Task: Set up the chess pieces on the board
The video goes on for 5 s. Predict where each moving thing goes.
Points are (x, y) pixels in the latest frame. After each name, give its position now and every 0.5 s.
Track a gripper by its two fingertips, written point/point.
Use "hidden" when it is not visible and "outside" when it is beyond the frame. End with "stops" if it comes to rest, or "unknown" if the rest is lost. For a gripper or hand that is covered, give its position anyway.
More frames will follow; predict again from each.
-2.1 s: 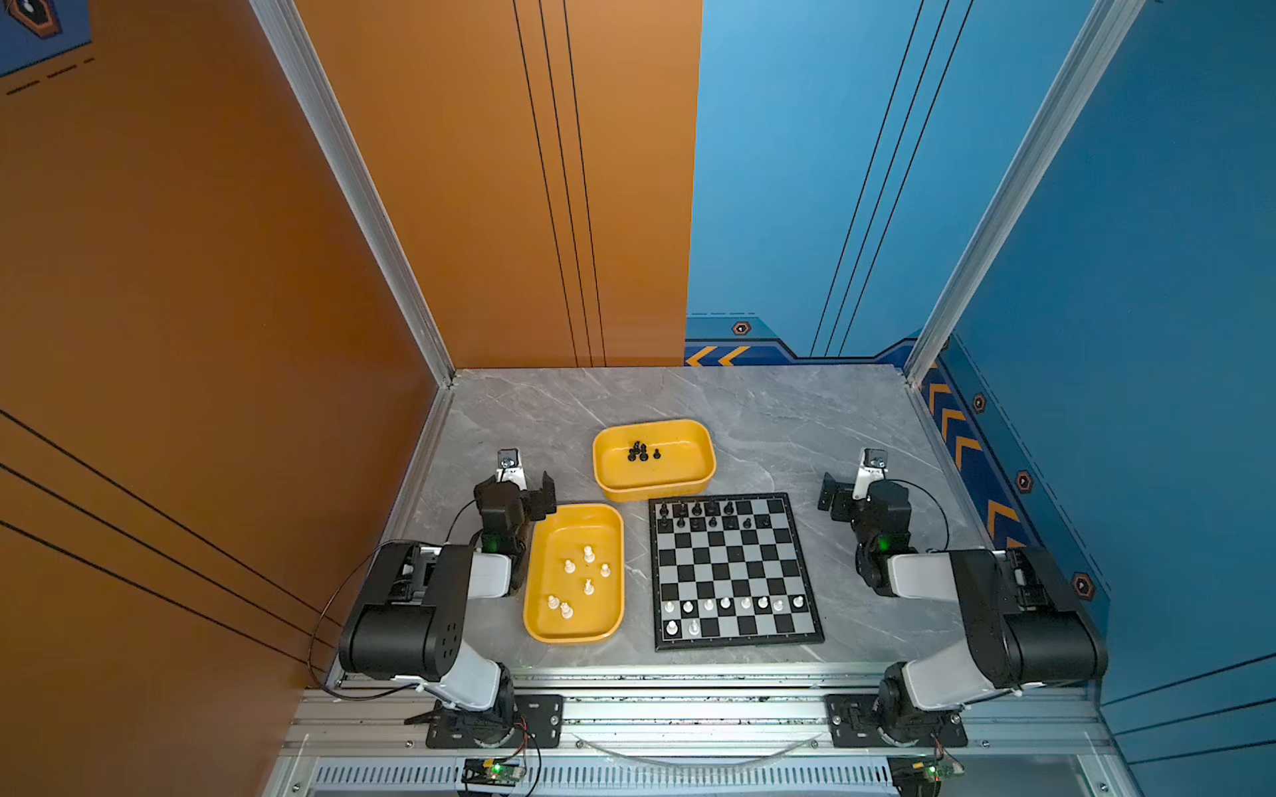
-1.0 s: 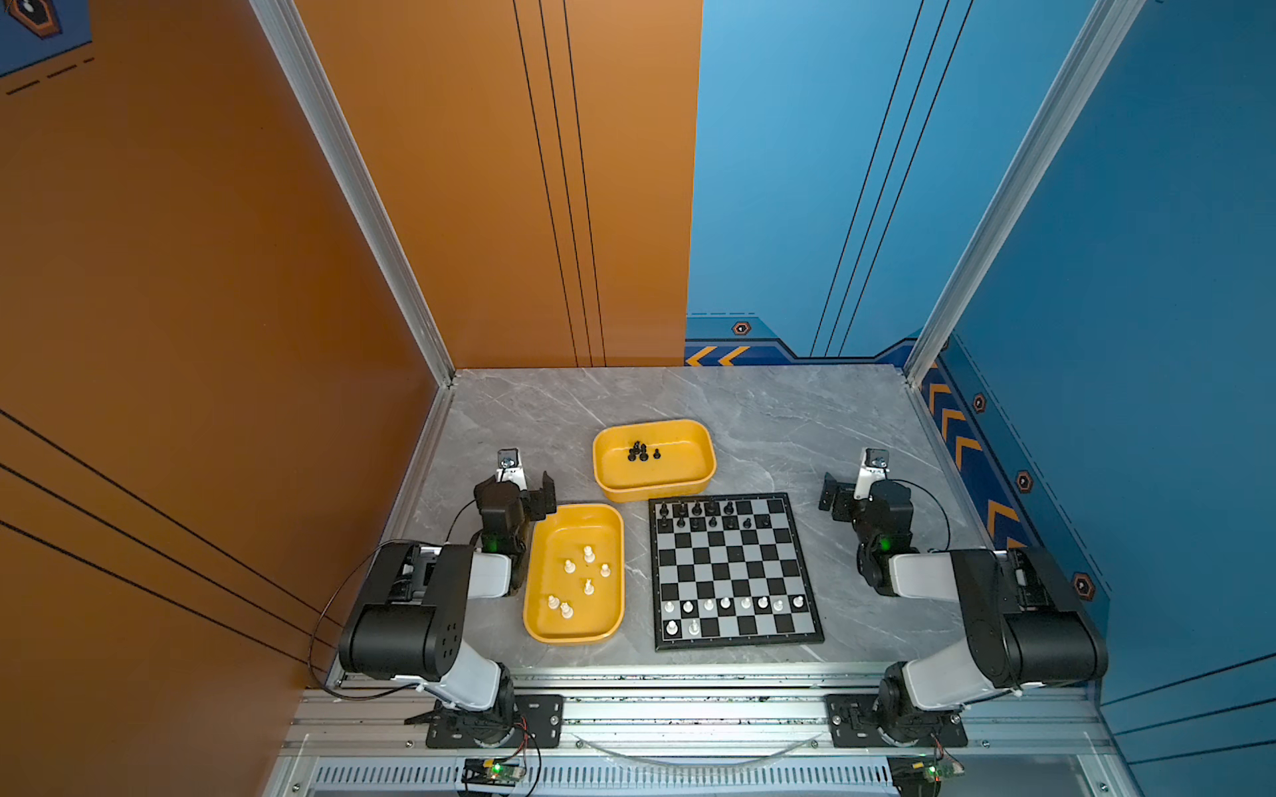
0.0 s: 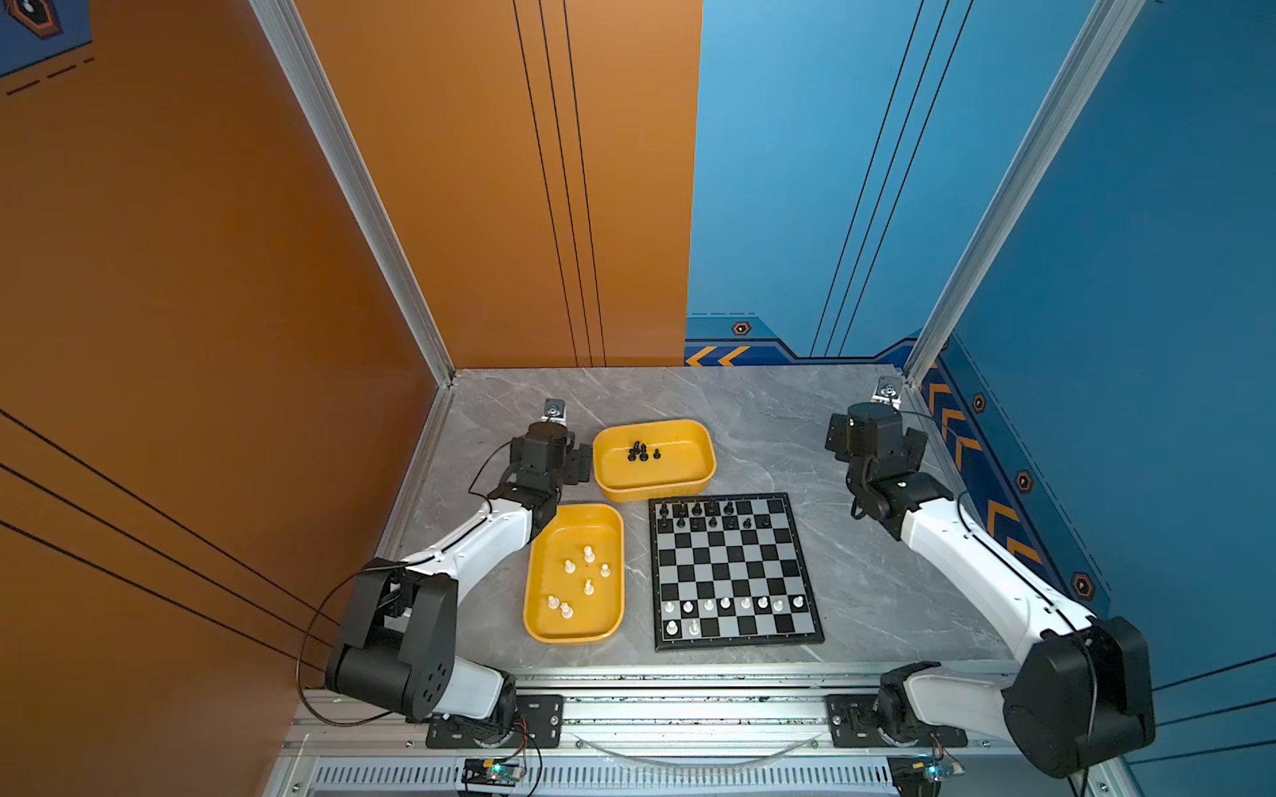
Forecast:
robot's left gripper: (533, 442)/(581, 447) (628, 412)/(658, 421) (641, 431)/(659, 435) (642, 436)/(656, 438) (642, 441)/(655, 443) stops
robot's right gripper: (847, 419)/(905, 432) (803, 438)/(851, 443) (784, 433)/(839, 442) stops

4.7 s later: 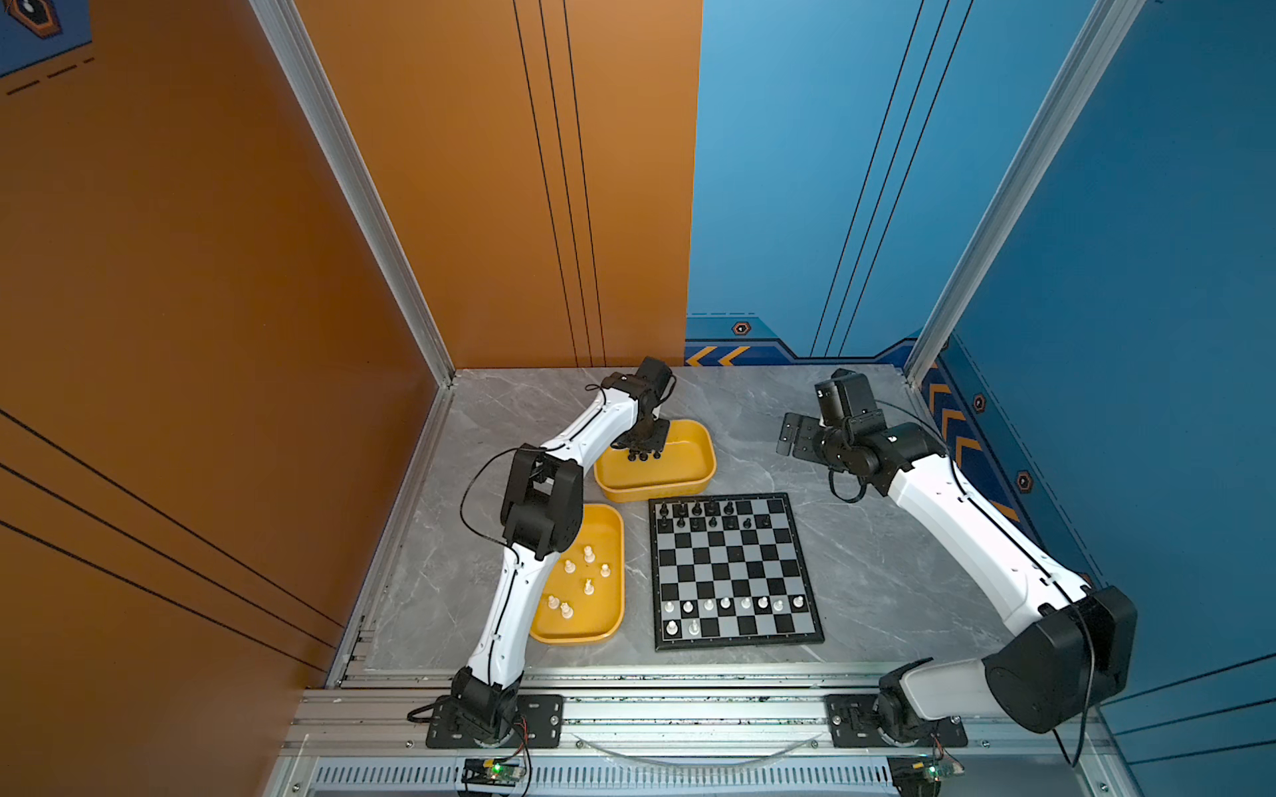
robot's left gripper: (644, 446)/(648, 447) (645, 439)/(649, 440) (657, 423)/(661, 424) (686, 437)/(690, 438) (716, 458)/(719, 460) (718, 460)/(722, 462) (727, 464)/(731, 466) (728, 464)/(732, 466) (714, 463)/(718, 465) (686, 455)/(690, 457) (661, 460)/(665, 461)
robot's right gripper: (783, 433)/(835, 446) (774, 433)/(827, 445) (769, 438)/(822, 448) (794, 457)/(851, 470) (823, 484)/(882, 500) (820, 490)/(880, 505) (820, 490)/(879, 505) (817, 497)/(859, 507) (801, 496)/(835, 502) (772, 483)/(799, 486) (744, 478)/(768, 480)

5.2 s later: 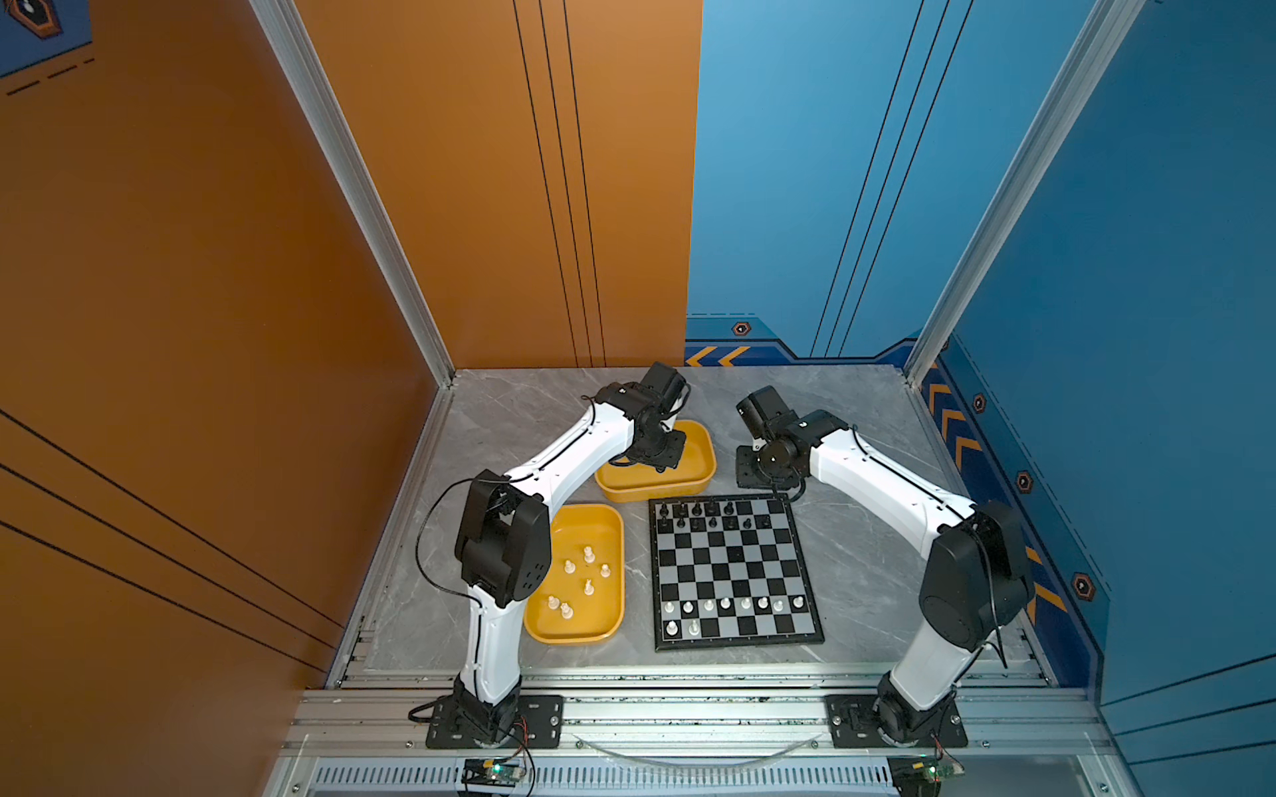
robot's left gripper: (663, 458)/(667, 459) (656, 460)/(660, 461) (648, 461)/(651, 461) (643, 457)/(646, 458) (640, 457)/(648, 458) (641, 458)/(651, 459) (639, 432)/(653, 434) stops
robot's right gripper: (740, 477)/(763, 479) (736, 475)/(758, 477) (730, 473)/(752, 474) (727, 474)/(750, 475) (726, 473)/(751, 474) (723, 478)/(745, 478) (721, 489)/(740, 489) (726, 502)/(741, 502) stops

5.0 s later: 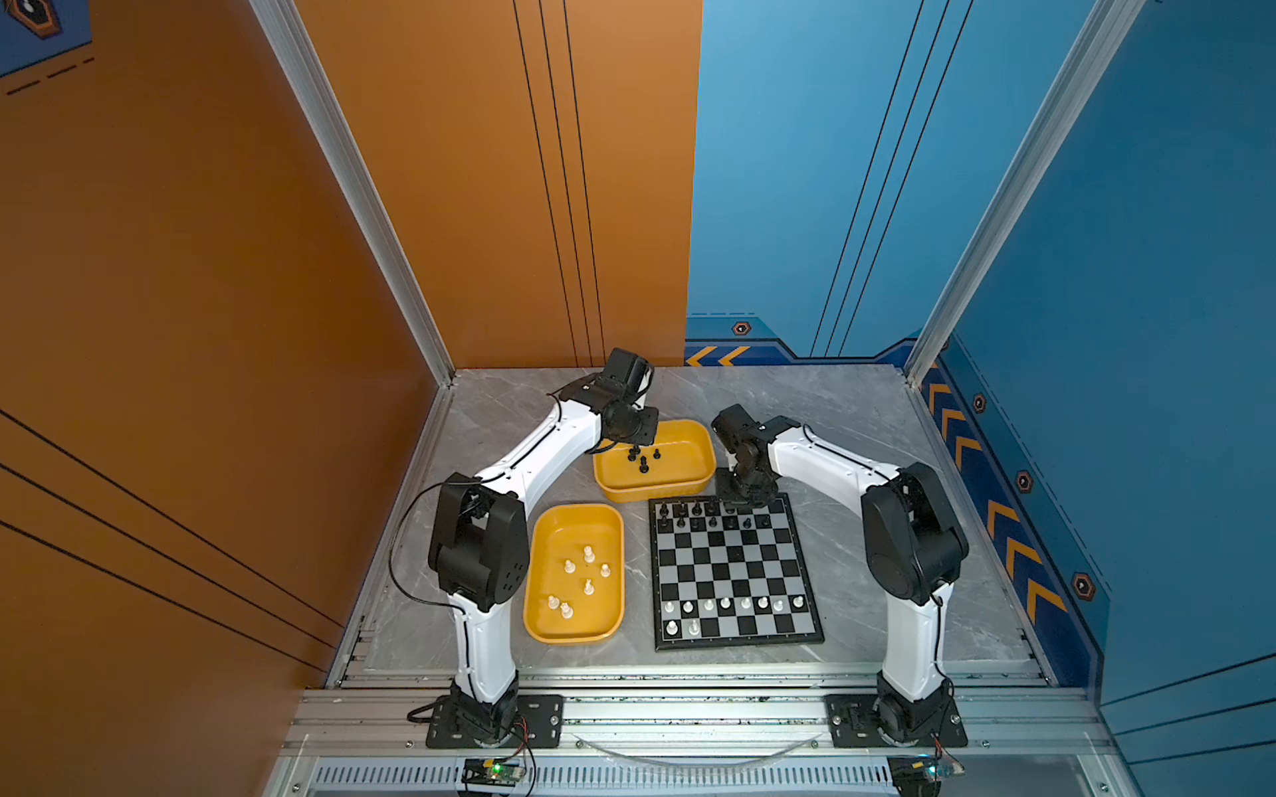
robot's left gripper: (638, 430)/(652, 432) (636, 429)/(650, 431) (634, 429)/(649, 431) (635, 428)/(649, 430) (635, 428)/(649, 429) (636, 432)/(650, 434) (641, 460)/(653, 462) (640, 472)/(651, 474) (642, 466)/(653, 469) (644, 460)/(655, 463) (642, 455)/(653, 458)
robot's right gripper: (726, 505)/(738, 506) (726, 506)/(737, 506) (733, 502)/(745, 502) (736, 505)/(747, 505) (733, 504)/(756, 504) (719, 471)/(763, 473) (723, 448)/(773, 452) (734, 460)/(785, 464) stops

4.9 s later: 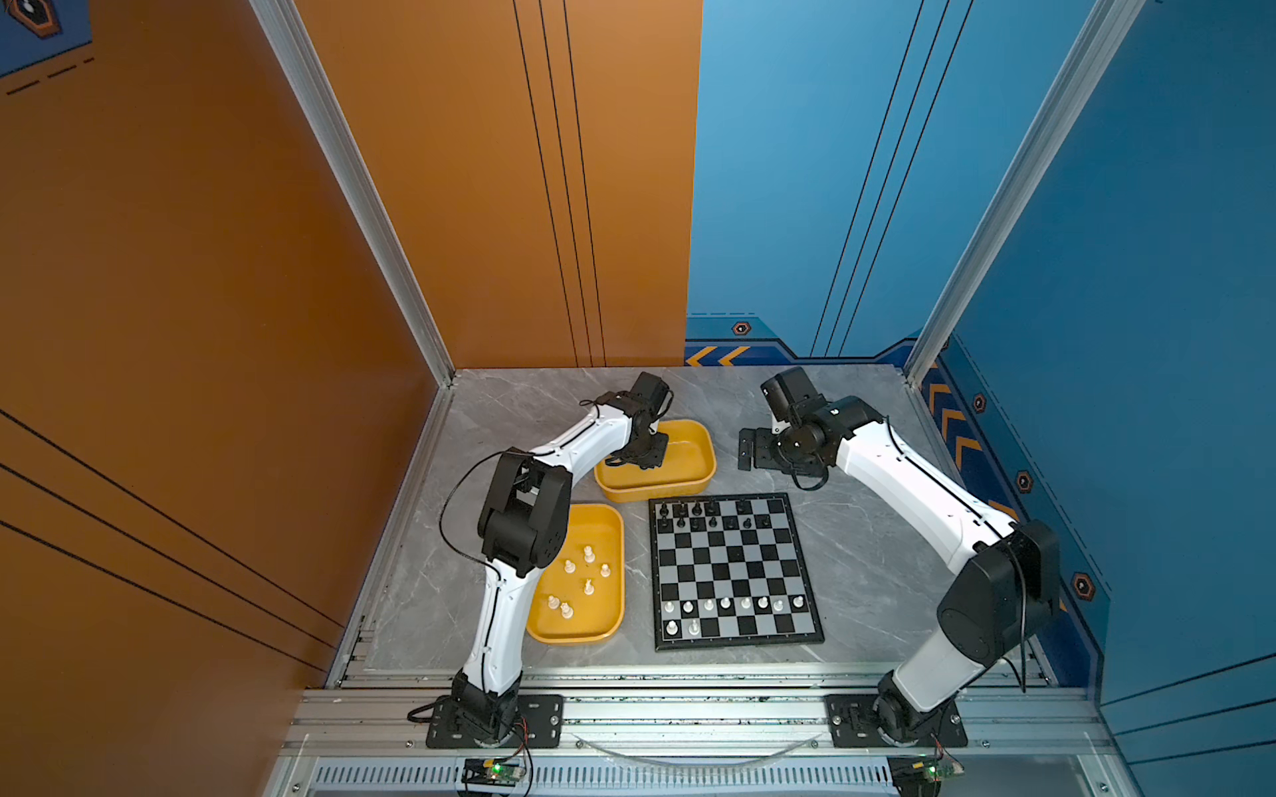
robot's left gripper: (642, 457)/(653, 459) (641, 453)/(652, 455) (639, 455)/(650, 458) (641, 452)/(651, 455) (643, 453)/(649, 455) (644, 454)/(648, 454) (658, 430)/(663, 431) (700, 470)/(704, 471) (718, 477)/(722, 478) (729, 488)/(733, 489) (732, 492)/(736, 494)
robot's right gripper: (741, 458)/(792, 464) (739, 456)/(790, 462) (737, 454)/(788, 460) (738, 454)/(788, 460) (738, 453)/(789, 460) (738, 453)/(789, 460) (747, 460)/(799, 467) (770, 478)/(824, 487) (793, 490)/(849, 503) (802, 494)/(858, 509) (814, 496)/(870, 514)

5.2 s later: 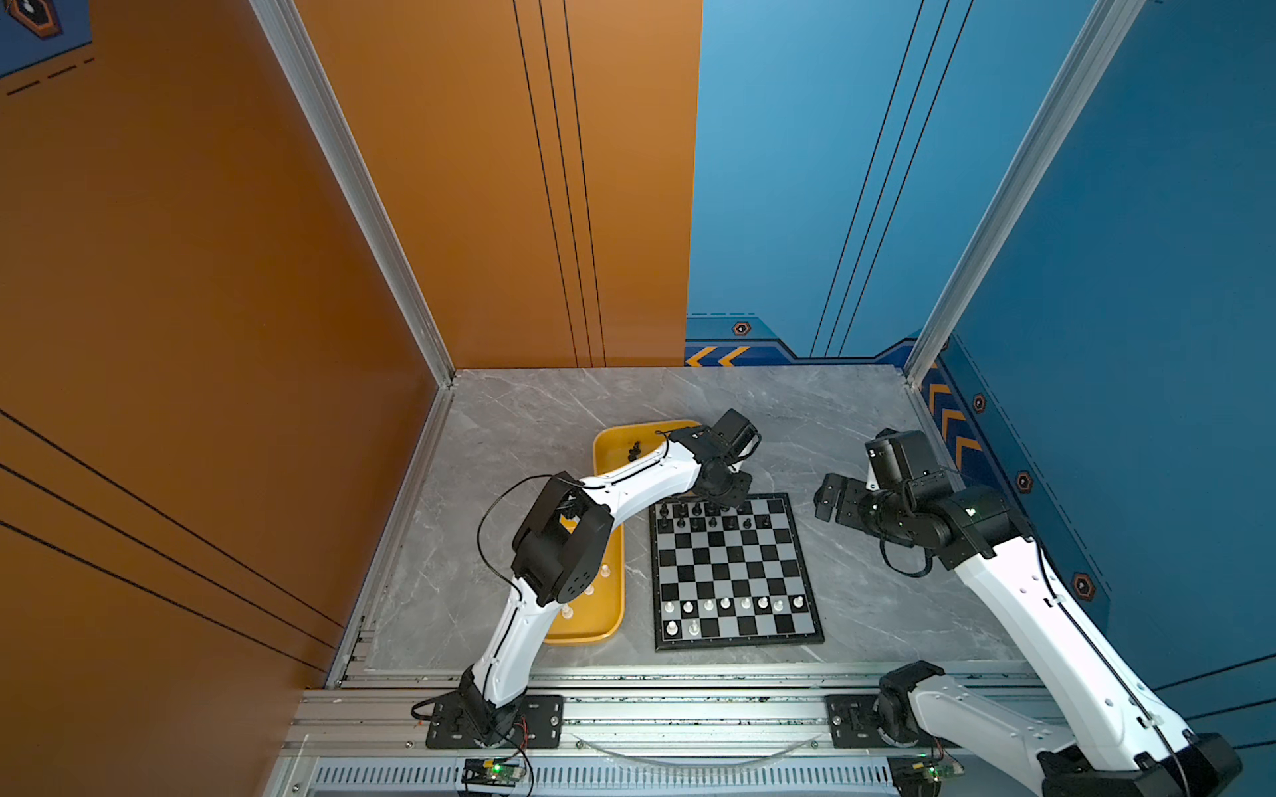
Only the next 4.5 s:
robot's left gripper: (732, 495)/(736, 497) (733, 497)/(737, 498) (734, 496)/(738, 498) (731, 495)/(741, 499) (729, 493)/(743, 498) (722, 475)/(739, 481) (651, 437)/(669, 439) (624, 444)/(641, 444) (586, 437)/(609, 434) (587, 445)/(609, 442)
robot's right gripper: (817, 498)/(872, 516) (821, 499)/(877, 518) (824, 501)/(880, 520) (828, 502)/(884, 522) (827, 502)/(884, 523) (820, 499)/(876, 519) (760, 455)/(812, 463) (697, 421)/(717, 420) (662, 446)/(681, 444) (655, 454)/(671, 451)

